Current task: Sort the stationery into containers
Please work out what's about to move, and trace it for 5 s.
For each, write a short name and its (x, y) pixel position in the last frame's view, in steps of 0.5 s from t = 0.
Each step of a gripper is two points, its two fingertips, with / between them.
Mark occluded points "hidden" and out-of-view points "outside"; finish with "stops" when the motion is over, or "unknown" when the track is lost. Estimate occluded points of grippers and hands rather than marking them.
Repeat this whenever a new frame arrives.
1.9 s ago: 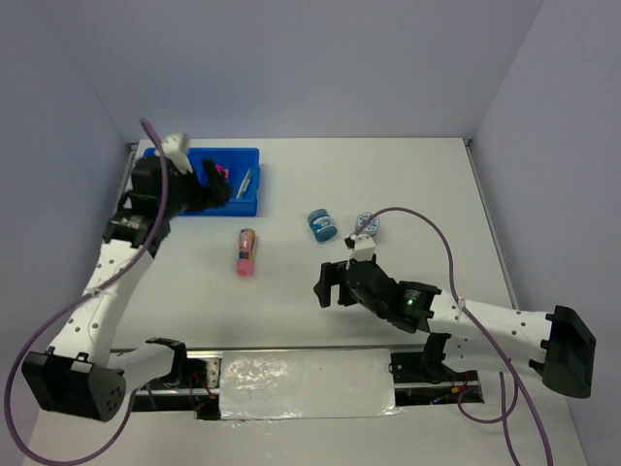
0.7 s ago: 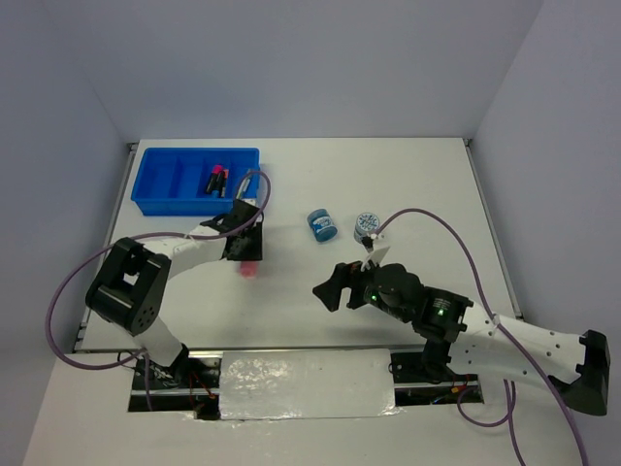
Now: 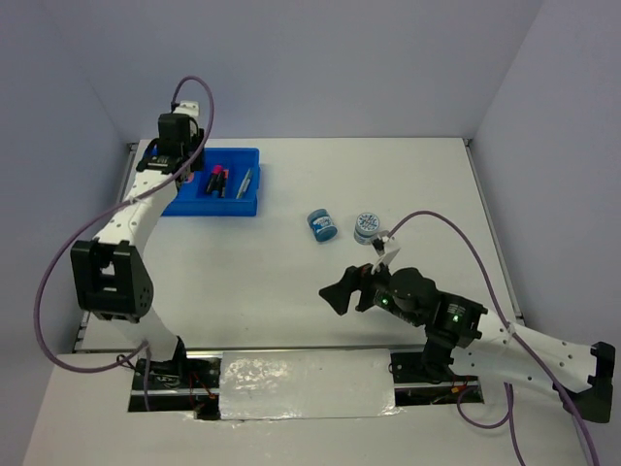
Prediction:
pink-capped tube of pencils: (191, 161) (185, 167) (187, 174) (189, 179) stops
small blue jar with patterned lid: (367, 228) (367, 228) (367, 228) (367, 228) (367, 228) (367, 228) (367, 228) (367, 228) (367, 228) (367, 228) (313, 170)
robot's left gripper: (179, 157)/(197, 158) (173, 161)/(190, 164) (176, 168)/(191, 171) (167, 159)/(196, 163) (151, 122)/(184, 112) (210, 224)/(241, 221) (333, 195)/(360, 206) (362, 206)/(386, 222) (359, 208)/(382, 225) (360, 217)/(378, 230) (344, 188)/(365, 200)
robot's right gripper: (321, 290)/(345, 280) (325, 303)/(347, 290) (314, 309)/(337, 294) (313, 308)/(336, 294) (322, 269)/(351, 262) (358, 241)/(391, 247) (410, 239)/(440, 254) (410, 252)/(440, 262) (403, 256)/(433, 264) stops

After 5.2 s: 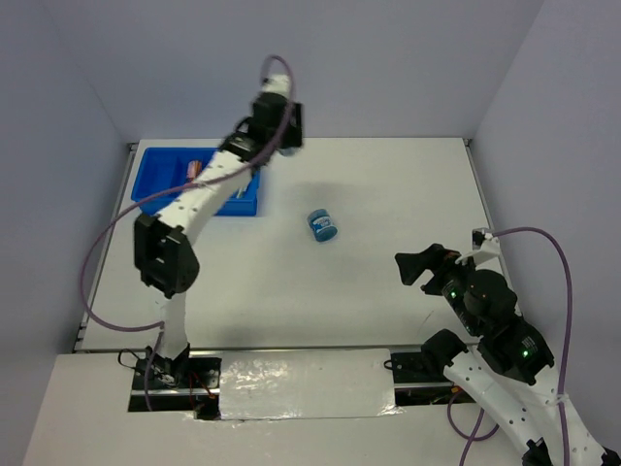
small blue jar with patterned lid: (287, 142) (165, 142) (162, 159) (161, 161) (159, 160) (161, 163) stops
small blue jar with patterned lid: (322, 225) (322, 225) (322, 225) (322, 225) (322, 225) (322, 225) (322, 225) (322, 225) (322, 225) (322, 228) (322, 244)
robot's left gripper: (273, 131)/(298, 132) (140, 135)/(161, 123) (147, 158)/(168, 147) (144, 161)/(165, 151) (141, 157)/(162, 147) (140, 158)/(164, 147) (143, 145)/(170, 132) (145, 165)/(176, 150) (167, 237)/(197, 226) (174, 234)/(204, 224) (285, 245)/(307, 243)
robot's right gripper: (398, 253)/(427, 259) (383, 255)/(411, 257) (373, 253)/(402, 254) (370, 253)/(398, 254) (366, 253)/(393, 253) (364, 254)/(392, 253) (355, 253)/(383, 251) (324, 235)/(353, 228) (316, 239)/(343, 229) (313, 236)/(333, 229) (309, 262)/(321, 249)

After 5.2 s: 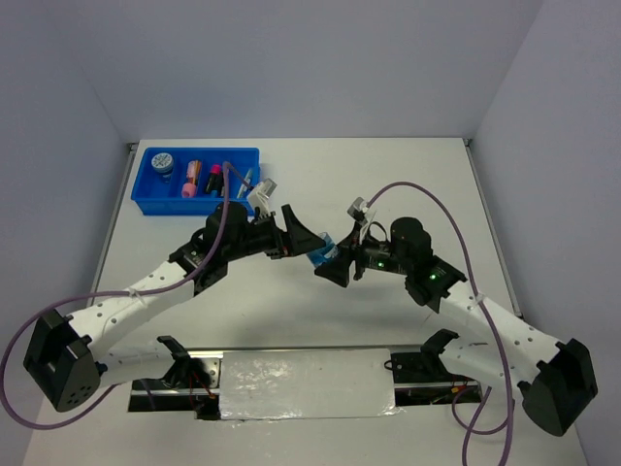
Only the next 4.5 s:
small blue jar with patterned lid: (322, 250) (323, 260) (288, 225) (178, 176) (155, 171) (154, 176) (158, 182) stops
robot's left gripper: (304, 243)/(323, 241) (324, 254)/(337, 252) (278, 214)/(301, 210) (145, 164)/(165, 149) (129, 170)/(149, 156) (134, 174)/(154, 161) (130, 173)/(155, 156) (109, 147)/(140, 128) (133, 247)/(168, 232) (138, 267)/(173, 254)
robot's right gripper: (314, 270)/(325, 253) (317, 282)/(327, 262) (325, 260)/(348, 242) (338, 271)/(361, 256) (331, 278)/(350, 262) (331, 280)/(350, 263) (331, 279)/(350, 261) (361, 242)/(391, 229) (413, 233)/(452, 230) (425, 254)/(462, 251)

